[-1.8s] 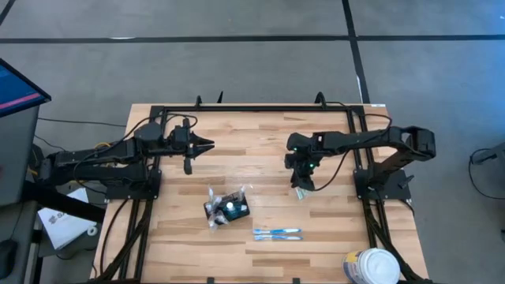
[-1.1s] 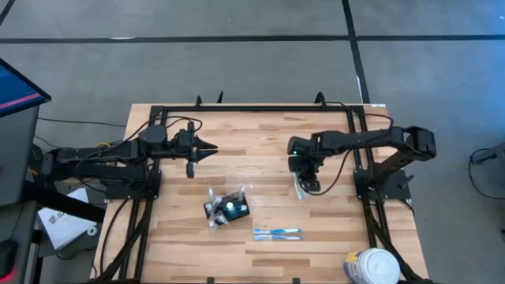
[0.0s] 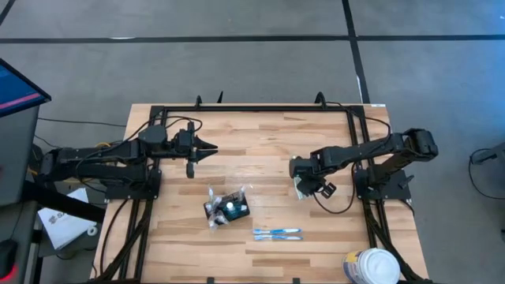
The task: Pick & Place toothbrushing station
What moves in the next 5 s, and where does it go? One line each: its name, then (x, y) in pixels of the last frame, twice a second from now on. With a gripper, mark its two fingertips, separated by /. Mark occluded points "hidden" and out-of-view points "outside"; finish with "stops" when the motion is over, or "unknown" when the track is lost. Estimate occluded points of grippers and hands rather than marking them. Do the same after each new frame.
plastic-wrapped toothbrush: (298, 180) (298, 180) (298, 180) (297, 180) (294, 180) (291, 180) (286, 181) (281, 182) (273, 187) (261, 198) (253, 204)
robot's right gripper: (309, 185)/(304, 181) (308, 186)/(303, 182) (303, 185)/(299, 181) (300, 184)/(298, 181) (299, 184)/(299, 184) (296, 182)/(296, 182) (284, 179)/(284, 179) (275, 180)/(275, 180) (266, 186)/(266, 186) (256, 199)/(256, 199) (248, 206)/(248, 206)

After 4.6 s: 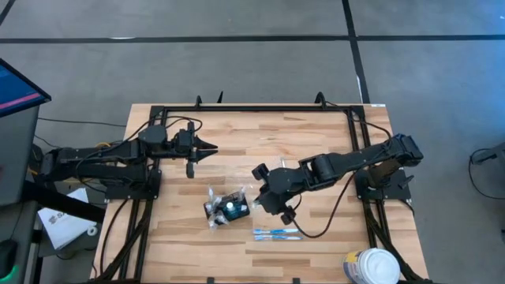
plastic-wrapped toothbrush: (258, 201) (252, 205) (248, 207) (247, 206) (245, 206) (245, 204) (245, 204) (242, 200) (242, 204) stops
robot's right gripper: (254, 202)/(254, 202) (248, 206)/(248, 206) (246, 207)/(246, 207) (245, 208)/(245, 208) (246, 206)/(246, 206) (248, 201)/(248, 201) (247, 201)/(247, 201) (245, 199)/(245, 199) (246, 203)/(246, 203) (250, 202)/(247, 199) (258, 196)/(256, 193)

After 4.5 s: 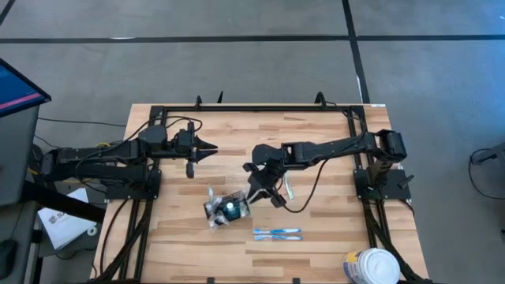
robot's right gripper: (250, 202)/(247, 199) (258, 196)/(256, 193) (274, 195)/(273, 192) (285, 192)/(284, 189) (289, 187)/(286, 184) (291, 184)/(288, 182) (291, 186)/(288, 184) (290, 187)/(287, 186) (289, 187)/(288, 187) (279, 185)/(279, 185) (271, 184)/(271, 184)

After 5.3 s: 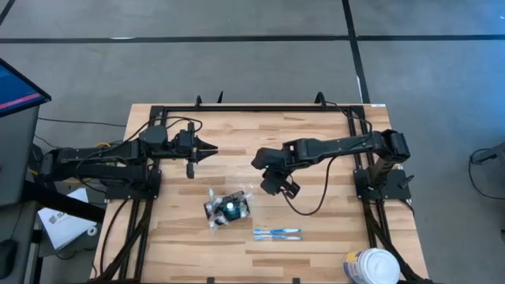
plastic-wrapped toothbrush: hidden hidden (255, 194) (249, 197) (246, 199) (245, 201) (243, 200) (241, 196) (242, 195) (245, 192) (248, 192)
robot's right gripper: (265, 185)/(265, 185) (258, 187)/(258, 187) (252, 191)/(252, 191) (247, 196)/(247, 196) (247, 199)/(247, 199) (246, 201)/(246, 201) (246, 197)/(246, 197) (246, 189)/(246, 189) (247, 190)/(247, 190) (250, 188)/(250, 188) (252, 189)/(252, 189)

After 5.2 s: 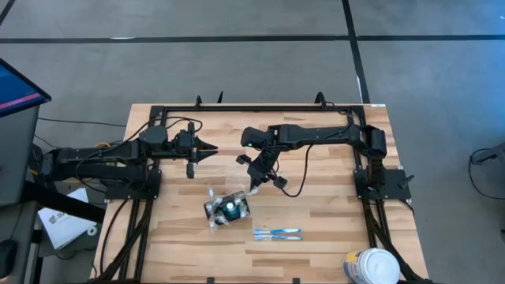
plastic-wrapped toothbrush: (249, 193) (244, 194) (241, 194) stops
robot's right gripper: (251, 191)/(251, 191) (249, 190)/(249, 190) (245, 190)/(245, 190) (245, 188)/(241, 182) (252, 182)/(249, 176) (274, 186)/(273, 181) (277, 208)/(276, 203) (270, 231)/(270, 225) (264, 245)/(264, 239) (266, 241)/(266, 235) (266, 241)/(266, 235)

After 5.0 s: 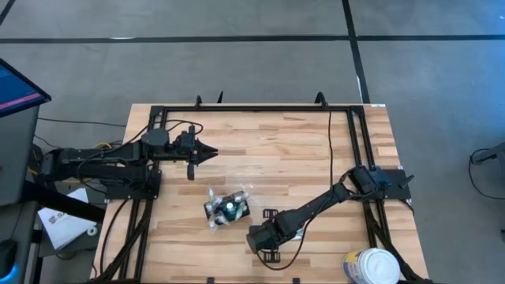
blue and white toothbrush: (278, 237) (277, 236) (276, 237) (281, 228) hidden (275, 193) (263, 196) (250, 199) (247, 202) (243, 204) (241, 206)
robot's right gripper: (266, 241)/(266, 235) (265, 238)/(265, 236) (263, 239)/(263, 239) (267, 223)/(267, 223) (273, 202)/(273, 202) (277, 194)/(277, 193) (258, 192)/(258, 192) (248, 198)/(248, 198) (243, 204)/(243, 204) stops

